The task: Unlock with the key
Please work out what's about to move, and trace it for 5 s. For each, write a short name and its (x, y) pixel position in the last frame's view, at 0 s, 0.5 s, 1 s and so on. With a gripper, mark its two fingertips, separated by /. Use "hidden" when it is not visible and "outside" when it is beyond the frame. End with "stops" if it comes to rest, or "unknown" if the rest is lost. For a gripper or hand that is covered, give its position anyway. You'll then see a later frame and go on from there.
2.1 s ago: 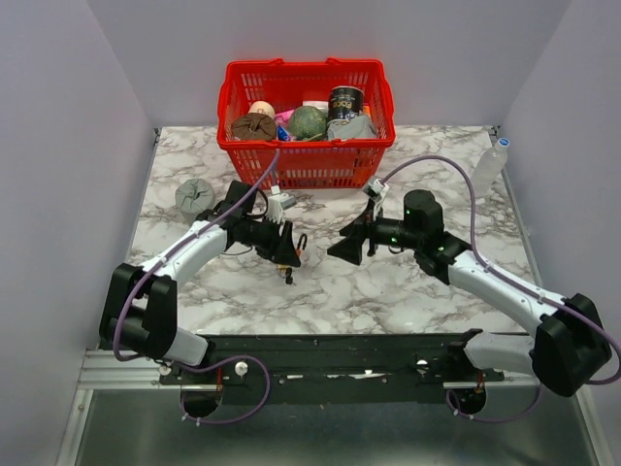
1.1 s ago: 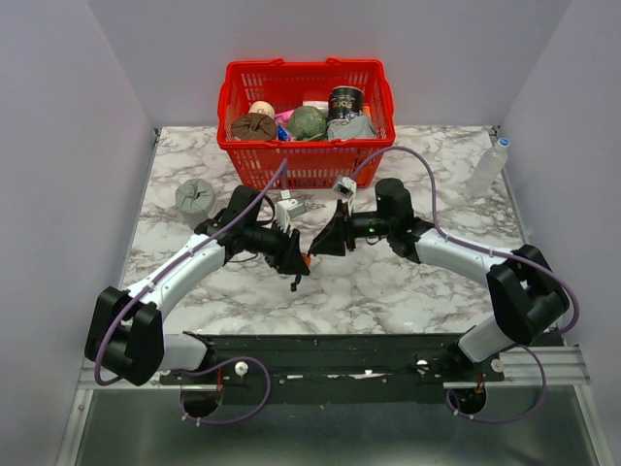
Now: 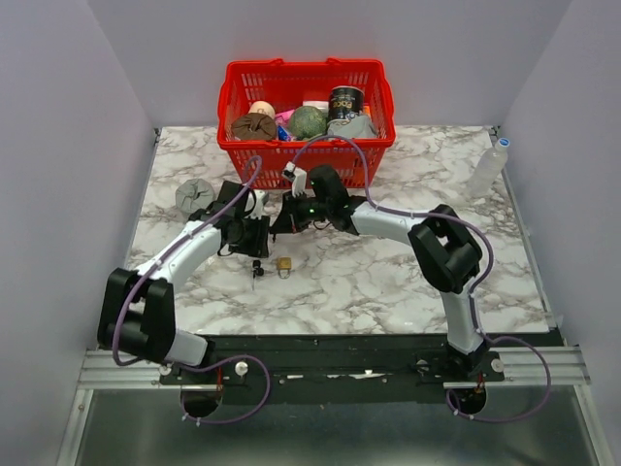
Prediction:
robot's left gripper: (253, 252)/(268, 254) (255, 244)/(270, 247) (249, 242)/(264, 244) (246, 240)/(265, 243) (240, 217)/(269, 223) (233, 201)/(265, 208) stops
robot's right gripper: (272, 230)/(272, 230) (277, 224)/(277, 224) (278, 223)/(290, 220) (288, 227)/(306, 223) (303, 229)/(324, 222) (353, 208)/(378, 205) (380, 232)/(398, 229) (374, 233)/(386, 229) (377, 236)/(386, 233) (378, 235)/(383, 234) (380, 235)/(380, 235)

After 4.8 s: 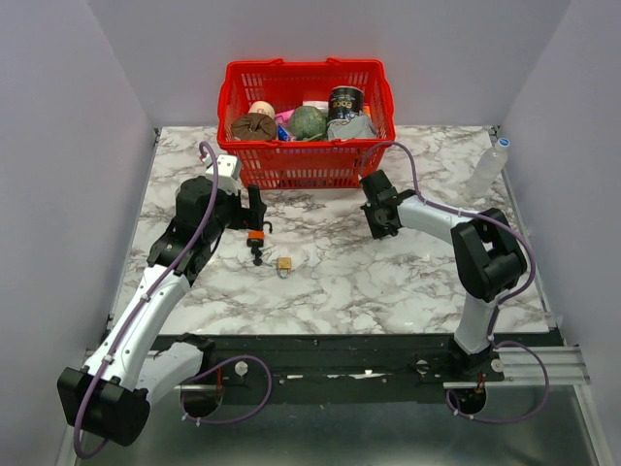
small silver key: hidden (376, 239) (357, 229) (345, 223) (347, 226) (347, 228) (347, 239) hidden hidden hidden hidden
robot's left gripper: (232, 199)/(264, 205) (232, 199)/(265, 205) (270, 204)/(294, 222) (326, 221)/(339, 244) (351, 233)/(362, 253) (355, 236)/(356, 237) (353, 246)/(353, 246) (340, 297)/(340, 297) (336, 304)/(336, 304) stops
robot's right gripper: (381, 235)/(381, 235) (375, 235)/(375, 235) (348, 223)/(348, 223) (346, 219)/(346, 219) (348, 222)/(348, 222) (347, 223)/(347, 223) (348, 230)/(348, 230) (349, 269)/(353, 257) (337, 290)/(338, 283) (332, 292)/(333, 287) (332, 294)/(333, 288)

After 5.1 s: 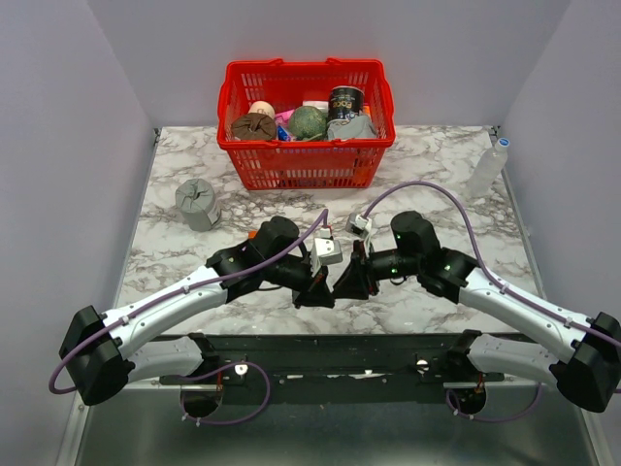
small silver key: hidden hidden (328, 282) (328, 277) (331, 272) (332, 274) (332, 284) (331, 298) (331, 300) (331, 301) (328, 296)
robot's left gripper: (335, 305)/(335, 305) (334, 305)/(334, 305) (322, 278)/(331, 307) (317, 268)/(329, 288) (329, 267)/(333, 275) (333, 276)/(333, 276) (330, 293)/(330, 293) (328, 302)/(328, 302) (328, 304)/(328, 304) (328, 304)/(328, 304) (324, 283)/(333, 304)
robot's right gripper: (332, 295)/(333, 289) (331, 296)/(331, 296) (333, 282)/(333, 282) (333, 271)/(333, 271) (336, 267)/(336, 267) (336, 267)/(336, 267) (336, 281)/(338, 272) (338, 298)/(338, 290) (335, 299)/(335, 292) (331, 297)/(331, 296) (331, 290)/(331, 290)

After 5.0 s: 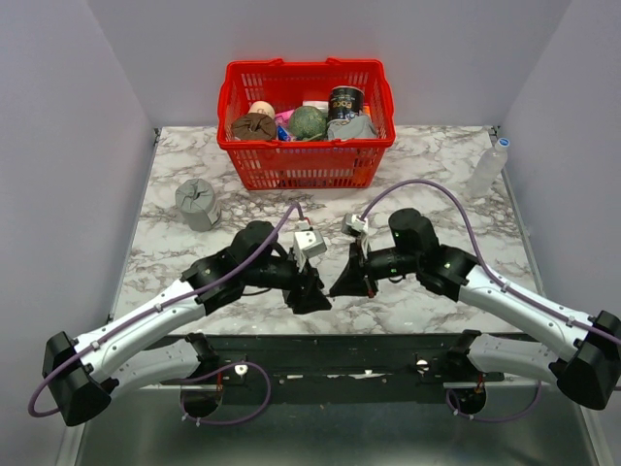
small silver key: (328, 296) (356, 260) (362, 259) (362, 259) (362, 259) (364, 256) (364, 257) (366, 259) (366, 259) (366, 259) (358, 268)
robot's left gripper: (325, 287)/(332, 306) (288, 268)/(315, 274) (273, 271)/(301, 270) (282, 266)/(309, 264) (313, 270)/(339, 271) (302, 254)/(331, 257) (283, 275)/(313, 272) (293, 260)/(322, 258) (292, 258)/(315, 259) (291, 256)/(307, 258) (297, 258)/(307, 259)
robot's right gripper: (331, 292)/(331, 292) (362, 256)/(362, 256) (367, 258)/(367, 258) (367, 258)/(367, 258) (368, 257)/(368, 257) (369, 255)/(369, 255) (370, 255)/(370, 255) (371, 258)/(371, 258) (372, 259)/(372, 259) (372, 259)/(372, 259) (367, 265)/(367, 265)

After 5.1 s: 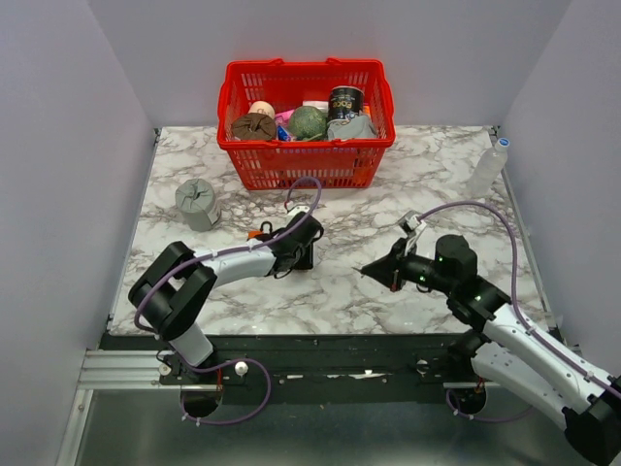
small brass padlock: hidden hidden (314, 245) (313, 245) (309, 244) (308, 243) (308, 243) (308, 242) (307, 242) (303, 242) (300, 241)
small silver key: (357, 270) (339, 271) (325, 262) (317, 259) (314, 254) (312, 254) (312, 252) (311, 251) (310, 249) (306, 249) (303, 249)
robot's left gripper: (299, 260)/(309, 260) (307, 236)/(316, 234) (313, 241)/(321, 239) (312, 241)/(319, 238) (306, 240)/(313, 236) (305, 239)/(312, 235) (305, 239)/(312, 235) (305, 239)/(312, 235) (305, 239)/(312, 235) (300, 240)/(307, 235) (297, 240)/(304, 235)
robot's right gripper: (363, 268)/(363, 268) (341, 269)/(341, 269) (329, 262)/(329, 262) (321, 260)/(321, 260) (318, 255)/(318, 255) (316, 255)/(316, 255) (316, 252)/(316, 252) (314, 250)/(314, 250) (314, 249)/(314, 249) (310, 248)/(310, 248) (307, 249)/(307, 249)

